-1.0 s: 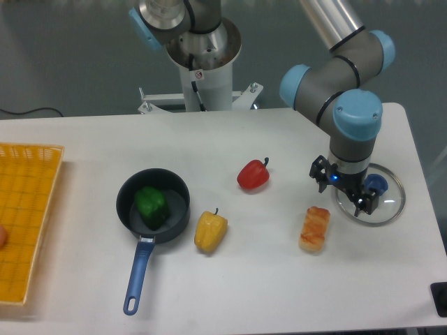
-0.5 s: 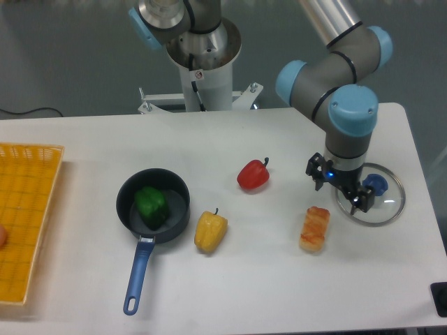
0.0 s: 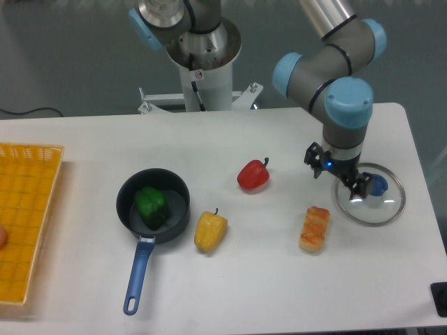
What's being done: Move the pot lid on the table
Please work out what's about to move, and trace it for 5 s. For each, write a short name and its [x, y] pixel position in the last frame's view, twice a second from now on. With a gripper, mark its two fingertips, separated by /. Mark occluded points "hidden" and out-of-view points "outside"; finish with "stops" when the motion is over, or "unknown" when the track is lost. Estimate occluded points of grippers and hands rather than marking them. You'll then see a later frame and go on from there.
gripper: [347, 200]/[315, 179] [359, 183]/[326, 165] [369, 179]/[334, 163] [398, 189]/[361, 173] [396, 187]/[361, 171] [392, 189]/[358, 173] [390, 190]/[356, 174] [390, 192]/[357, 176] [391, 195]/[357, 179] [385, 195]/[361, 183] [382, 195]/[363, 185]

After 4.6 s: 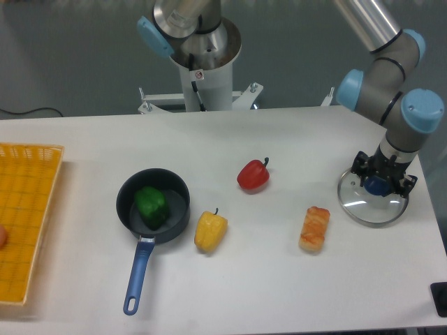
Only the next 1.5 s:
glass pot lid with blue knob: [373, 196] [369, 191] [366, 185] [362, 179]
gripper: [384, 195]/[362, 184] [382, 195]/[363, 185] [383, 190]/[363, 181] [373, 180]/[354, 170]

